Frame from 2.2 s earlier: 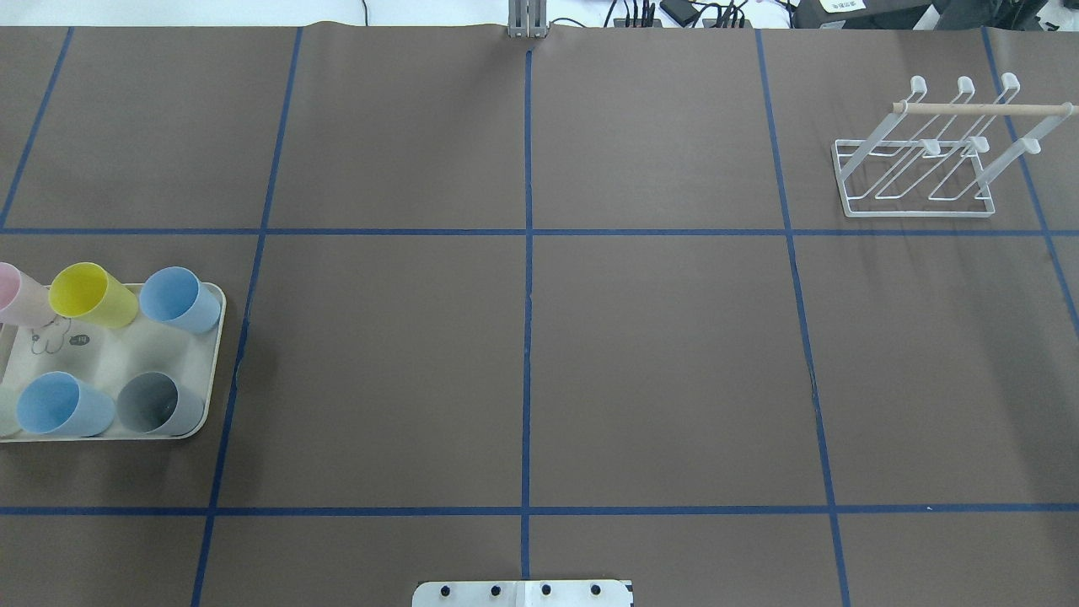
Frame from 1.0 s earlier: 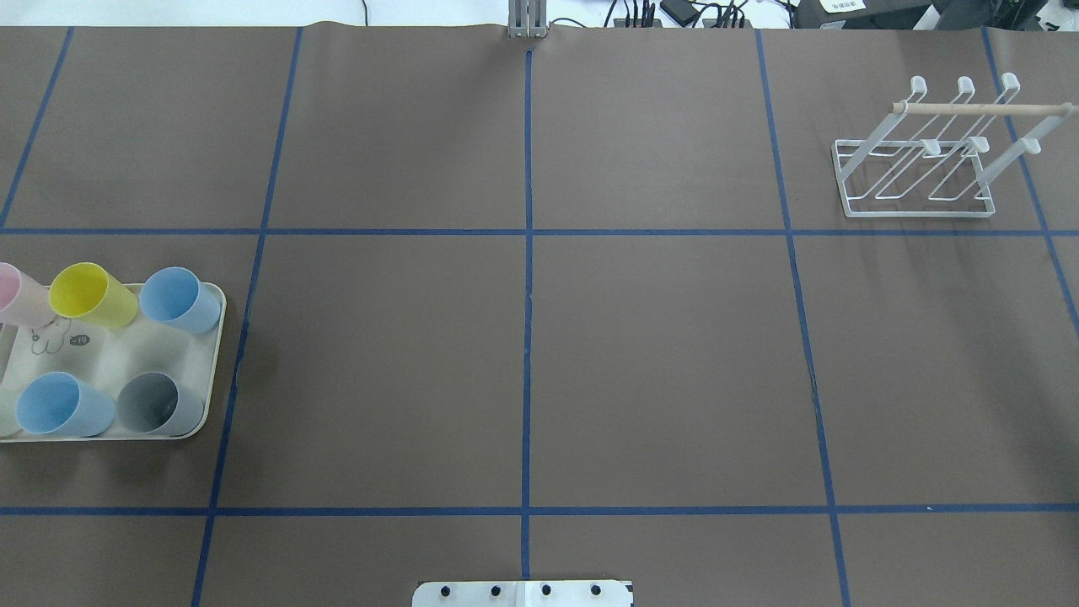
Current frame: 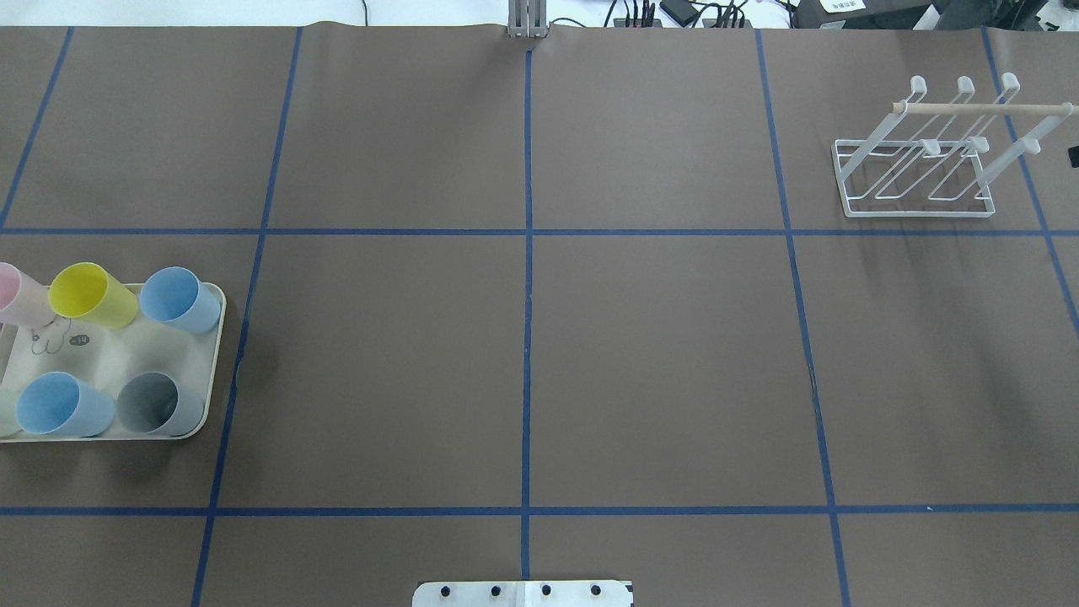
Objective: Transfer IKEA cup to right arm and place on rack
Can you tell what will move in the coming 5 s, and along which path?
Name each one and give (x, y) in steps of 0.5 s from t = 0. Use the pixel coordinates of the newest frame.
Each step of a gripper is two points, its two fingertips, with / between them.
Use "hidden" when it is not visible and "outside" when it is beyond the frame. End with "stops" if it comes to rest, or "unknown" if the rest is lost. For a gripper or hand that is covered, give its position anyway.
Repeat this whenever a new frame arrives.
pink cup: (15, 295) (15, 295) (15, 295) (15, 295) (16, 297) (14, 295) (2, 282) hidden (44, 133) (224, 163) (411, 196)
robot's left gripper: outside outside outside outside outside outside outside outside outside (187, 163)/(188, 162) (393, 213)/(394, 213)
robot's right gripper: (1026, 166)/outside (916, 208)/(969, 190) (898, 220)/(951, 201) (899, 222)/(951, 204) (901, 224)/(953, 206) (900, 223)/(953, 205) (888, 195)/(941, 172) (823, 161)/(865, 122) (728, 200)/(760, 147) (634, 231)/(661, 173) (576, 263)/(600, 205)

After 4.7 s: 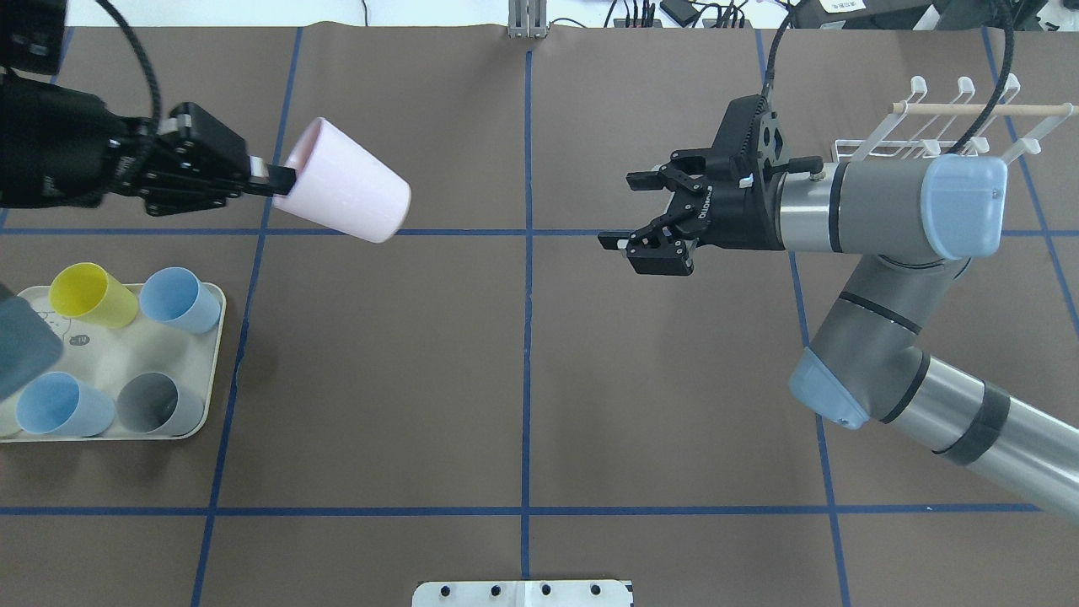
pink cup: (342, 182) (465, 208) (519, 215) (526, 219) (533, 235) (536, 243) (536, 243) (535, 247) (546, 247) (592, 198) (741, 75)
robot's left gripper: (285, 183)/(285, 183) (445, 229)/(445, 228) (474, 222)/(475, 221) (480, 224)/(481, 223) (489, 244)/(490, 244) (493, 253)/(494, 252) (492, 254)/(493, 253) (488, 251)/(501, 241) (439, 238)/(483, 205) (261, 222)/(315, 209) outside/(57, 209)
robot's right gripper: (603, 239)/(629, 183) (556, 281)/(581, 216) (536, 292)/(562, 225) (531, 293)/(555, 223) (530, 294)/(555, 223) (530, 294)/(554, 225) (531, 290)/(548, 239) (532, 297)/(548, 248) (537, 302)/(554, 254) (599, 233)/(622, 192) (743, 122)/(767, 76)

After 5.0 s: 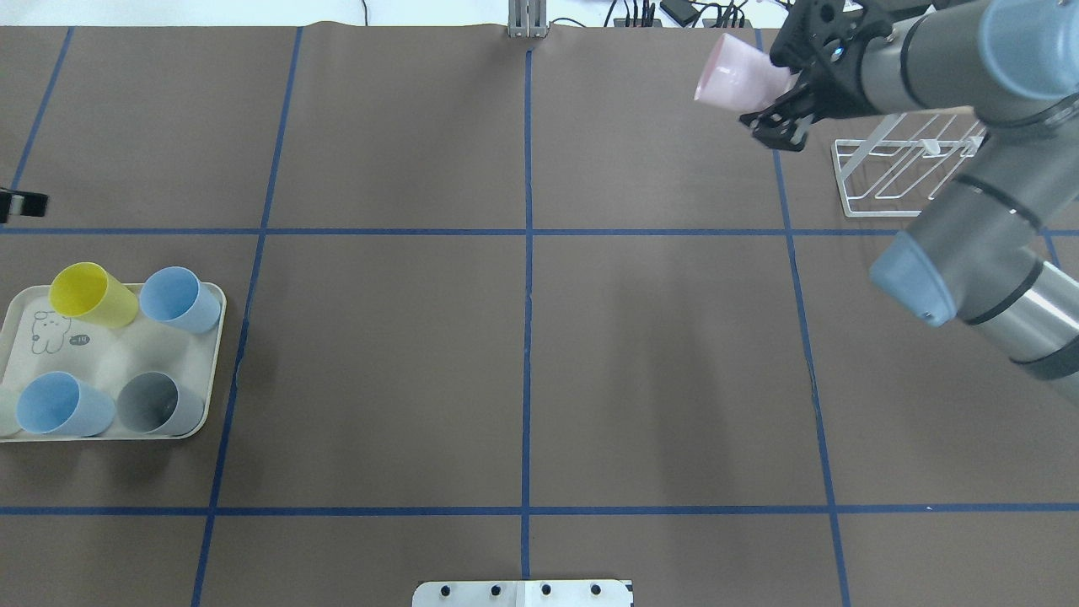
pink cup: (740, 76) (918, 13) (1006, 9) (998, 24) (995, 53) (979, 73) (963, 85) (956, 96) (951, 100) stops
robot's left gripper: outside/(58, 209) outside outside outside outside outside outside outside outside outside outside
robot's right gripper: (742, 123)/(766, 77) (986, 14)/outside outside (1045, 16)/outside (1039, 45)/(1011, 9) (1028, 57)/(1000, 22) (1017, 71)/(988, 37) (1018, 85)/(979, 39) (999, 75)/(962, 23) (897, 96)/(898, 24) (786, 130)/(824, 63)

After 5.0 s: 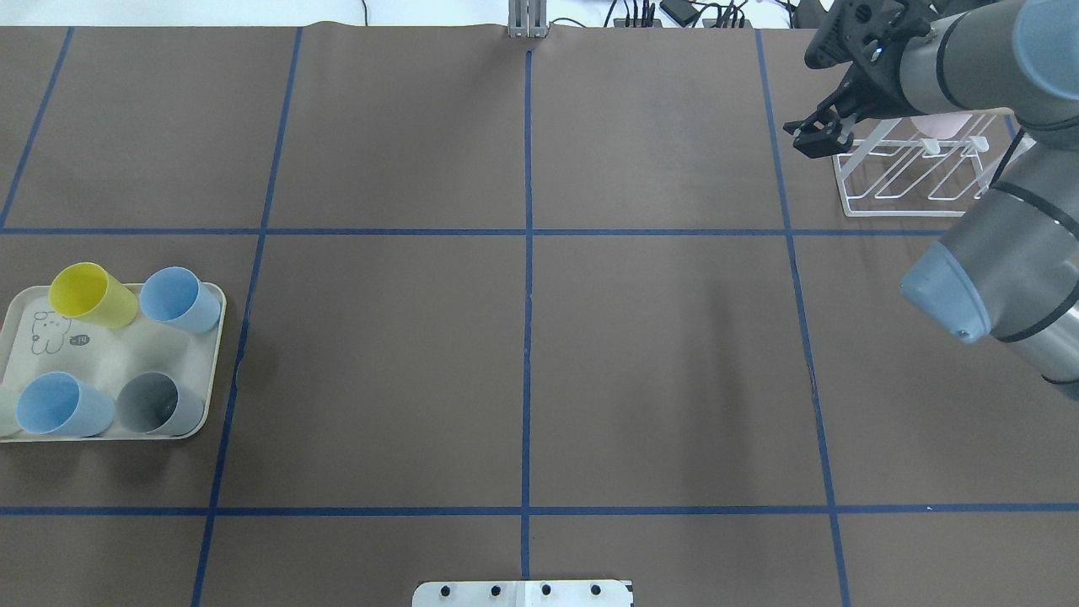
yellow cup: (93, 295) (93, 295) (93, 295) (93, 295) (94, 292) (91, 290) (111, 224) (142, 163) (334, 190) (430, 238) (462, 259)
robot's left gripper: outside outside/(5, 236) (8, 257)/(66, 274) (37, 274)/(75, 285) (58, 277)/(67, 280) (53, 273)/(54, 273) outside (82, 149)/(82, 148) (294, 180)/(295, 180) (387, 235)/(388, 235) (428, 256)/(429, 256)
robot's right gripper: (787, 130)/(825, 63) (688, 175)/(734, 119) (679, 181)/(725, 125) (679, 182)/(726, 126) (679, 184)/(726, 128) (672, 193)/(718, 137) (630, 221)/(669, 163) (568, 278)/(599, 215) (513, 329)/(546, 261) (485, 337)/(520, 267) (474, 335)/(510, 264)

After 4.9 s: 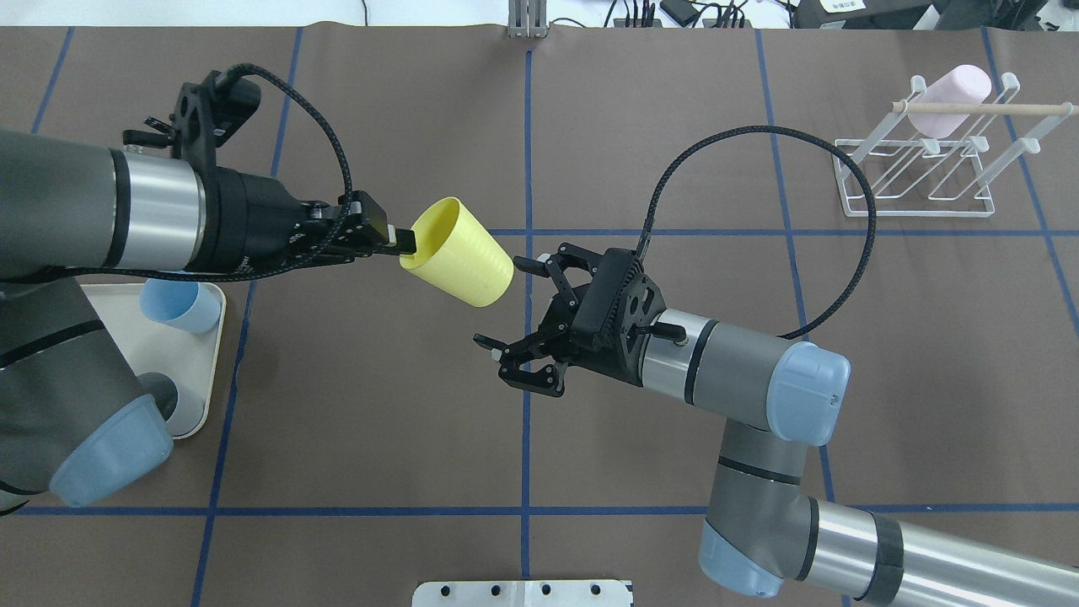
yellow cup: (457, 253) (475, 273) (488, 286) (488, 283) (481, 278) (475, 279) (476, 282) (477, 283) (478, 281) (485, 269) (542, 204)
robot's left gripper: (419, 248)/(420, 248) (442, 279)/(443, 279) (445, 285)/(446, 284) (444, 276)/(444, 275) (438, 267)/(439, 267) (432, 269)/(433, 269) (433, 273)/(433, 272) (434, 274)/(435, 274) (434, 276)/(435, 275) (413, 264)/(437, 255) (262, 225)/(318, 219)
robot's right gripper: (476, 336)/(512, 265) (474, 330)/(511, 259) (475, 328)/(512, 258) (474, 333)/(511, 262) (472, 341)/(508, 270) (471, 343)/(507, 271) (470, 339)/(507, 268) (469, 333)/(505, 266) (468, 326)/(499, 269) (471, 310)/(500, 259) (519, 252)/(548, 206)

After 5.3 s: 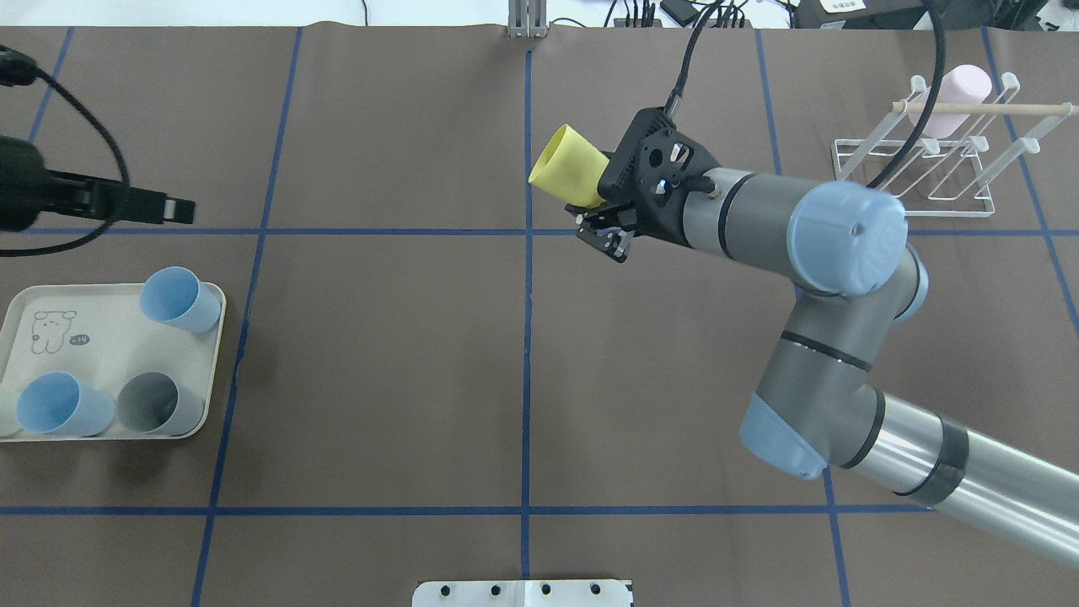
yellow cup: (573, 169) (719, 73) (870, 20) (936, 23) (1003, 22) (1030, 24) (1039, 36) (994, 23) (942, 26) (923, 49) (922, 66)
robot's left gripper: (129, 202)/(189, 213) outside outside stops
robot's right gripper: (576, 205)/(602, 157) (736, 104)/(751, 45) (917, 19)/outside (1001, 17)/outside (1074, 16)/outside outside outside/(1060, 1) (1049, 1)/outside (974, 22)/outside (972, 51)/(943, 14) (970, 66)/(940, 30)

